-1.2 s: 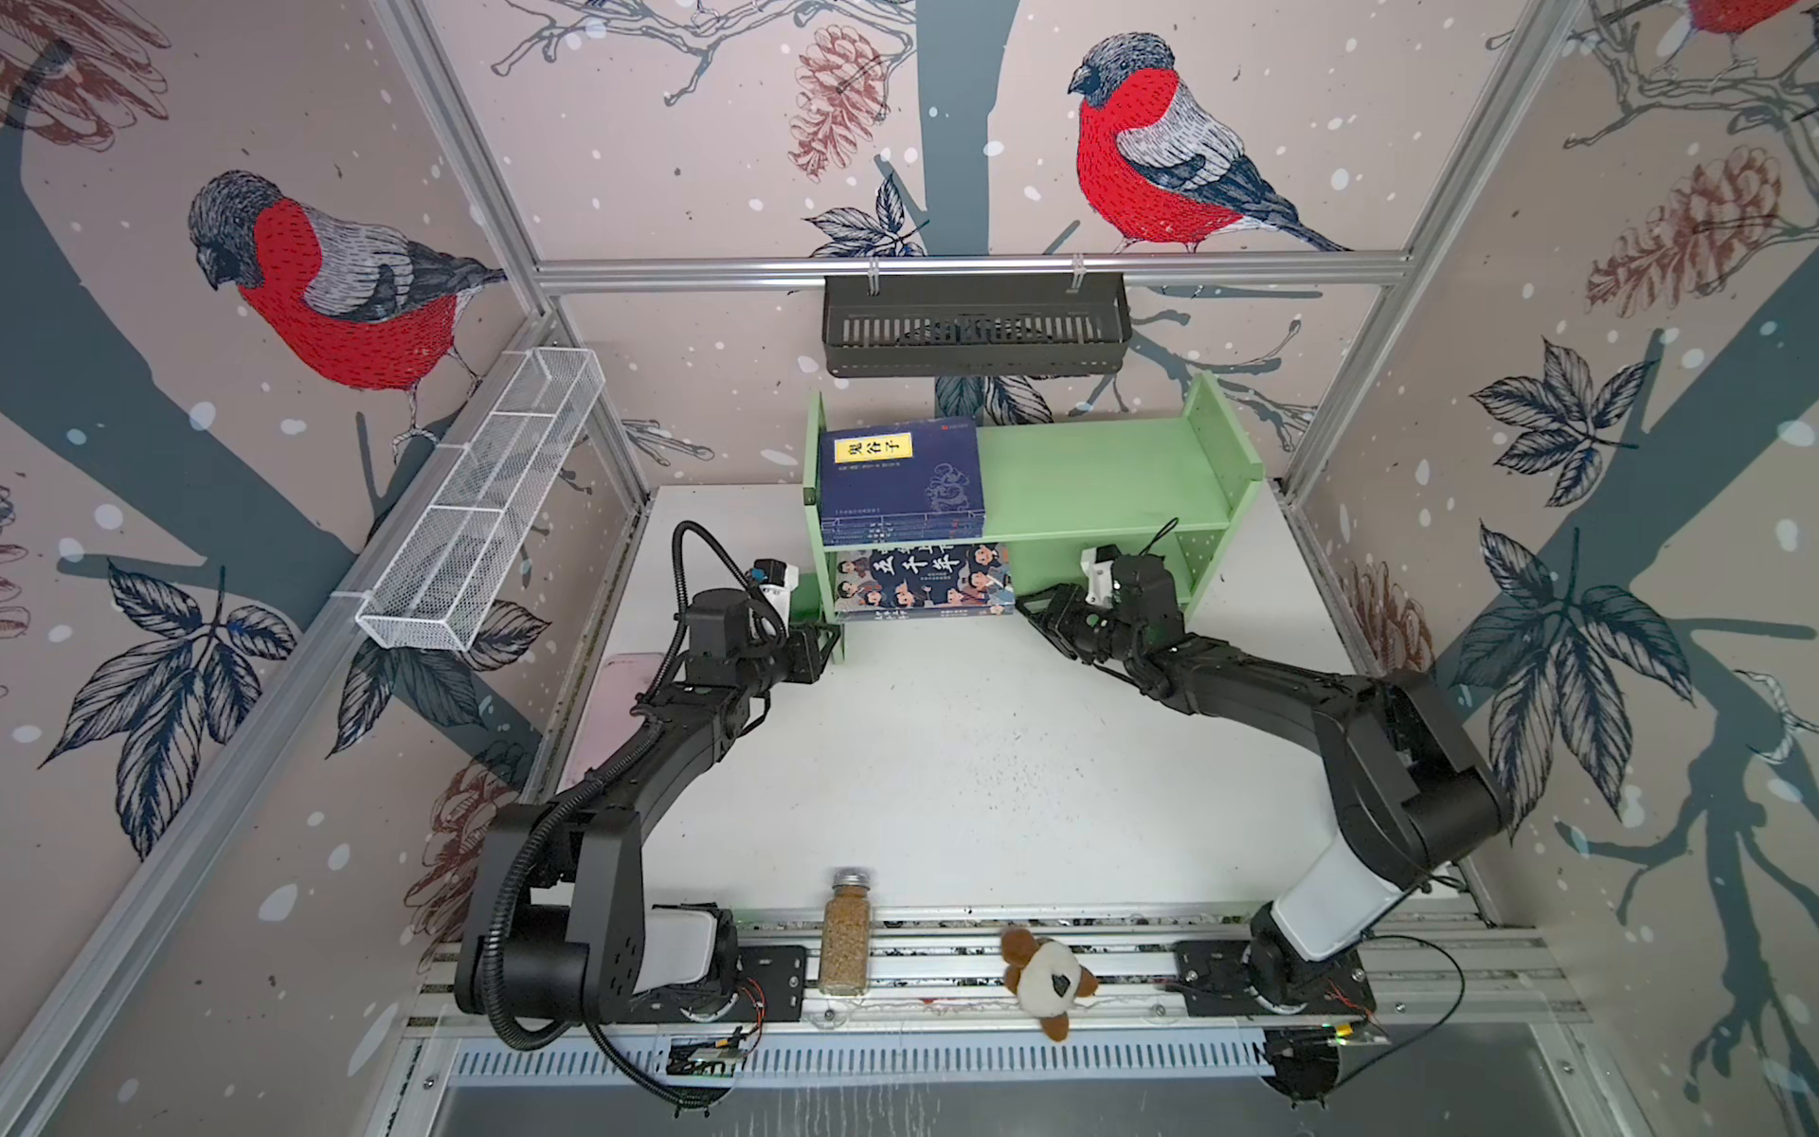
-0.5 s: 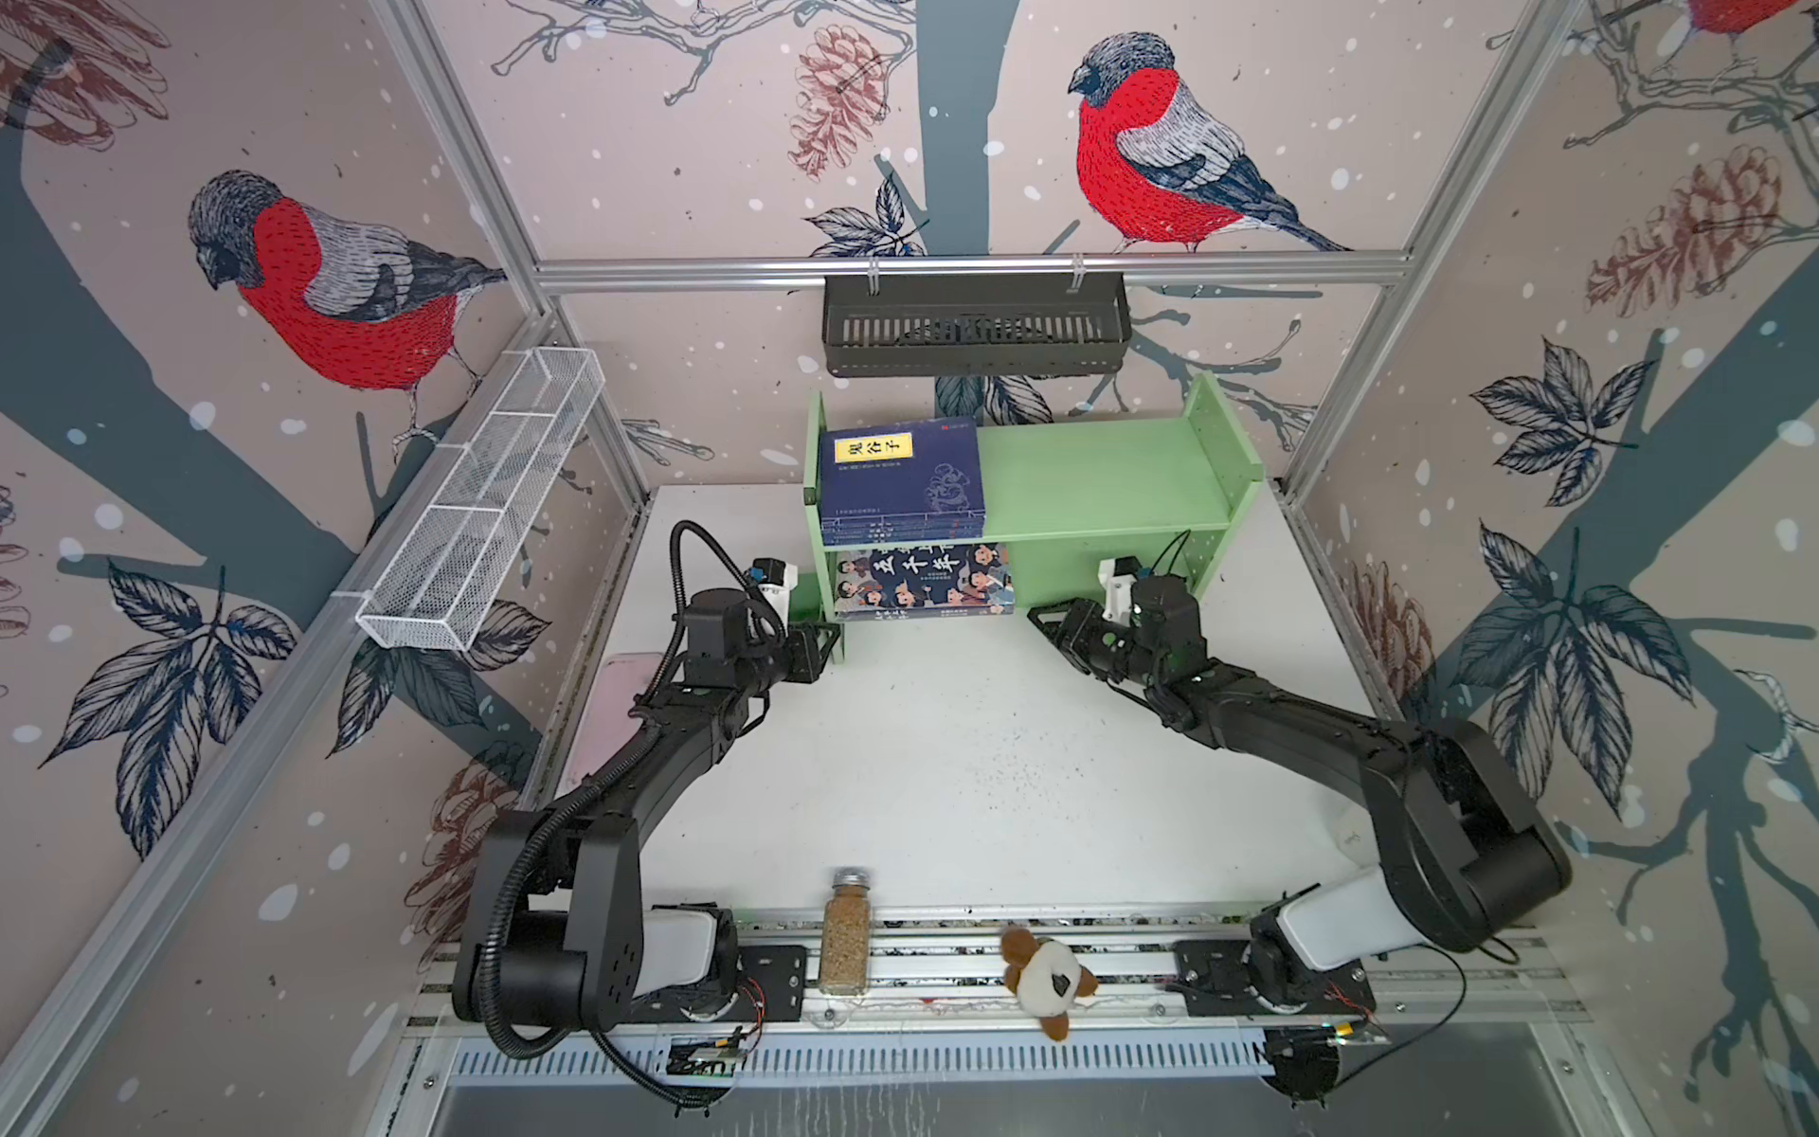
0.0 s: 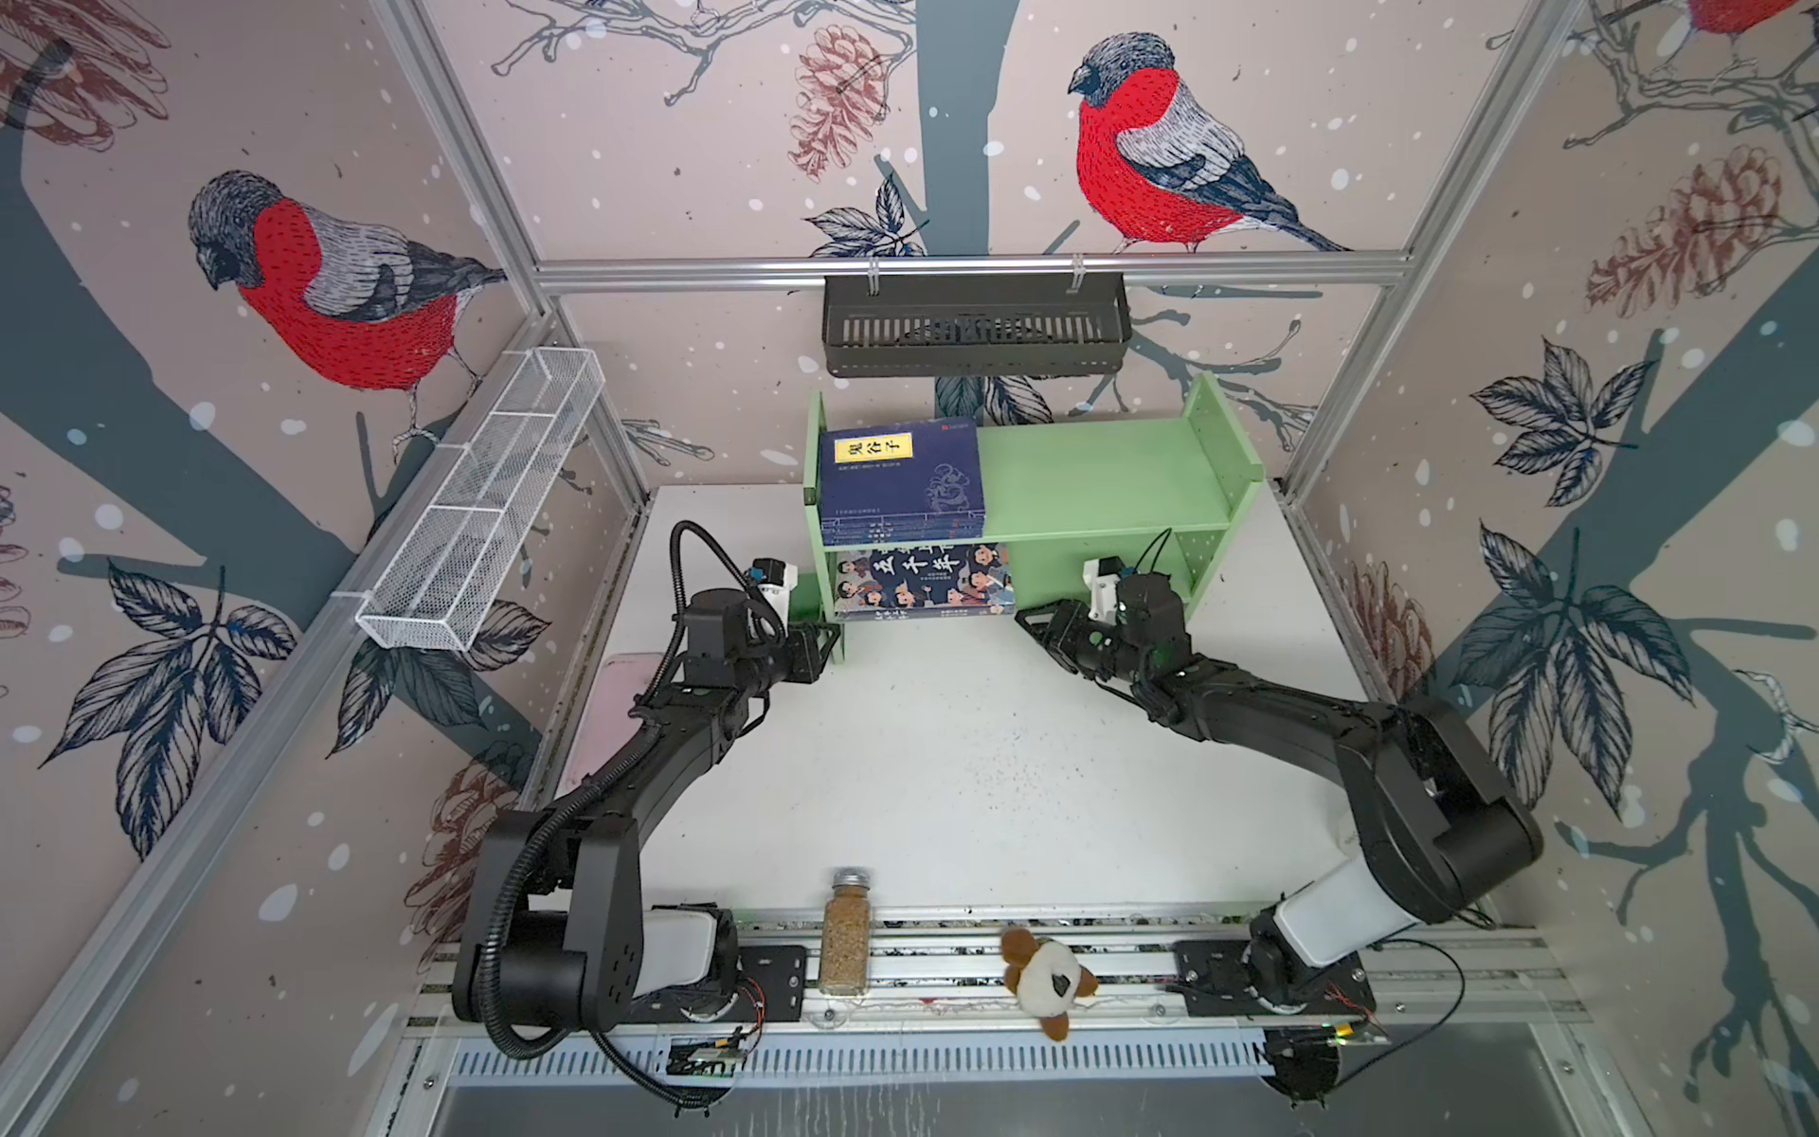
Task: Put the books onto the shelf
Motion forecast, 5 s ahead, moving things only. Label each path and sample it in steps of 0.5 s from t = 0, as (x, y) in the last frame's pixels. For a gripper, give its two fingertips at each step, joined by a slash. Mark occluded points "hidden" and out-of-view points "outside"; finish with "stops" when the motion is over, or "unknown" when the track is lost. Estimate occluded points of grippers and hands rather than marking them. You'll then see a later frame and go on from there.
robot's left gripper: (820, 628)/(839, 629) (820, 630)/(839, 631) (820, 631)/(839, 631) (819, 631)/(839, 631) (810, 642)/(840, 650) (732, 639)/(786, 641) (701, 670)/(767, 662) stops
robot's right gripper: (1017, 616)/(1029, 628) (1011, 612)/(1023, 624) (1010, 611)/(1020, 623) (1011, 613)/(1023, 626) (1025, 653)/(1049, 665) (1103, 631)/(1164, 640) (1223, 635)/(1297, 659) (1229, 647)/(1302, 667) (1221, 656)/(1294, 673) (1218, 622)/(1290, 638) (1207, 627)/(1278, 641)

